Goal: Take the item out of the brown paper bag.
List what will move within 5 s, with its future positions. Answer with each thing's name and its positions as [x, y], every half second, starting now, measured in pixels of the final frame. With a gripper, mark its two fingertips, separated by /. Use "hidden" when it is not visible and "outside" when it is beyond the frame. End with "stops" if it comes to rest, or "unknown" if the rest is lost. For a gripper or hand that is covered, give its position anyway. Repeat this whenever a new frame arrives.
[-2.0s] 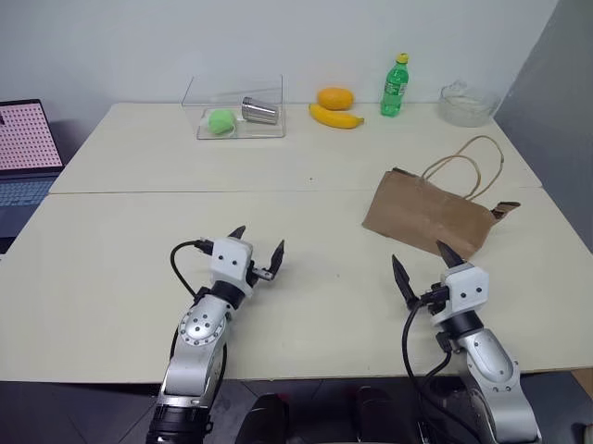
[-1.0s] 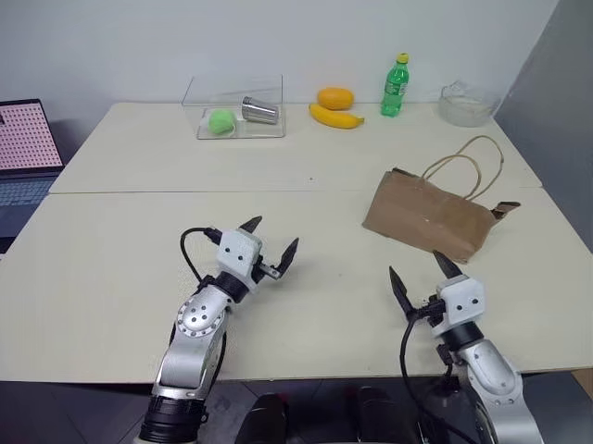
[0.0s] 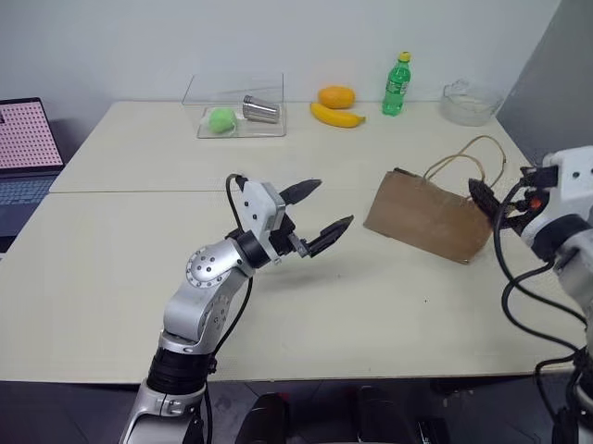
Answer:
brown paper bag: [434, 212] [434, 212] [434, 212] [441, 202] [410, 161] [345, 166] [315, 174] [291, 180] [302, 192] [307, 198] [308, 199]
left gripper: [322, 181]/[354, 216] [336, 185]/[364, 225] [348, 179]/[373, 225] [343, 172]/[370, 216] [305, 196]/[337, 227] [259, 195]/[302, 219] [256, 194]/[300, 220] [257, 191]/[300, 216] [255, 187]/[299, 212] stops
right gripper: [469, 179]/[521, 170] [468, 166]/[512, 157] [471, 159]/[488, 154] [473, 130]/[478, 126] [423, 83]/[427, 79] [332, 76]/[335, 72] [302, 86]/[305, 82] [286, 106]/[290, 103] [292, 119]/[296, 115] [299, 128]/[303, 123] [305, 148]/[319, 123]

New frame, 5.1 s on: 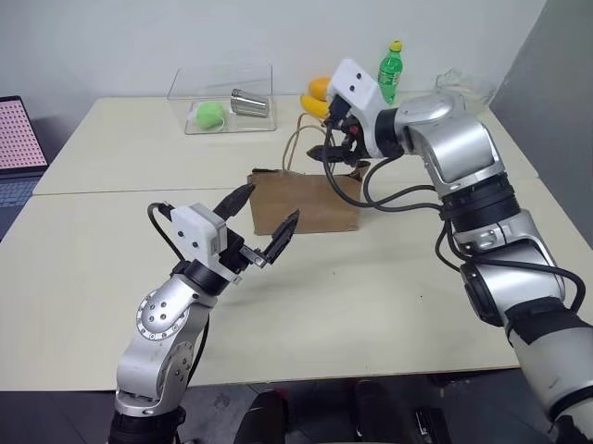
brown paper bag: [308, 199] [308, 199] [308, 199] [308, 199] [312, 233] [315, 250] [318, 250] [319, 250] [319, 250] [321, 242] [322, 237]
left gripper: [256, 183]/[299, 209] [256, 159]/[290, 180] [262, 149]/[281, 164] [279, 170]/[276, 178] [272, 222]/[270, 226] [277, 254]/[272, 277] [302, 269]/[293, 303] [332, 289]/[321, 320] [341, 289]/[336, 296] [342, 273]/[339, 278] [343, 263]/[341, 267]
right gripper: [307, 153]/[323, 122] [335, 207]/[363, 172] [355, 248]/[391, 217] [361, 261]/[401, 232] [363, 277]/[399, 245] [361, 299]/[394, 265] [360, 321]/[392, 285] [360, 342]/[390, 303] [350, 347]/[377, 304] [334, 347]/[352, 313] [319, 343]/[326, 322]

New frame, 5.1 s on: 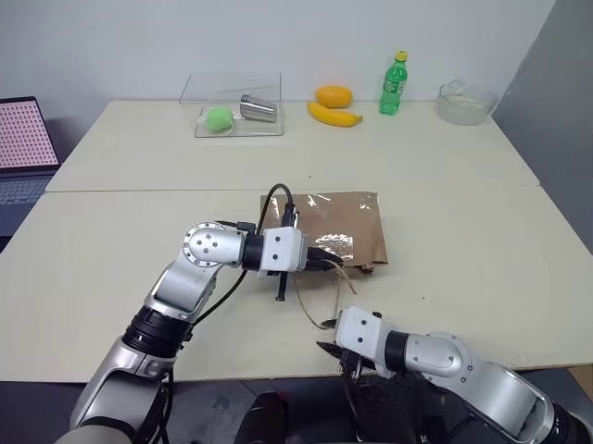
left gripper: [344, 261]/[341, 265] [352, 245]/[349, 250] [349, 238]/[346, 243] [347, 215]/[345, 220] [350, 158]/[351, 162] [354, 134]/[356, 138] [360, 155]/[362, 159] [362, 158]/[364, 161] [359, 149]/[360, 153] [356, 149]/[358, 152] [347, 147]/[349, 151]
right gripper: [316, 342]/[321, 324] [326, 332]/[327, 328] [328, 330]/[329, 326] [335, 336]/[337, 332] [332, 335]/[334, 331] [336, 338]/[345, 317] [348, 326]/[368, 275] [341, 283]/[358, 235] [322, 260]/[334, 224] [322, 258]/[330, 223] [323, 254]/[329, 220]

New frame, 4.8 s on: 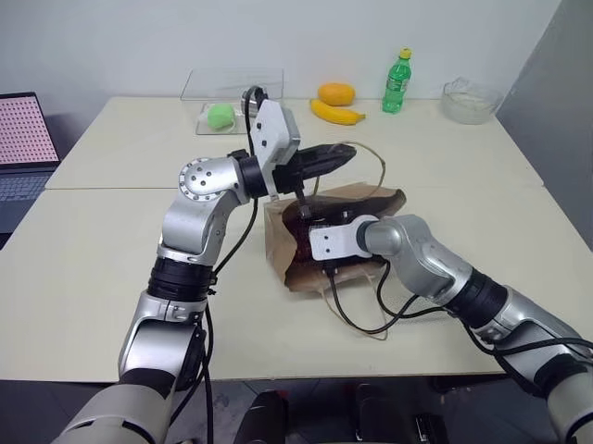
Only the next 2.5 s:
brown paper bag: [329, 237] [320, 234] [309, 233] stops
red ketchup bottle: [331, 239] [315, 224] [349, 193] [466, 153] [459, 229] [462, 229]
left gripper: [355, 148]/[357, 152] [340, 143]/[342, 147] [335, 139]/[337, 142] [332, 141]/[334, 144] [332, 143]/[334, 147] [327, 154]/[329, 159]
right gripper: [322, 256]/[328, 223] [319, 248]/[323, 206] [352, 223]/[360, 175] [457, 179]/[477, 142] [461, 250]/[463, 210] [410, 252]/[436, 208]

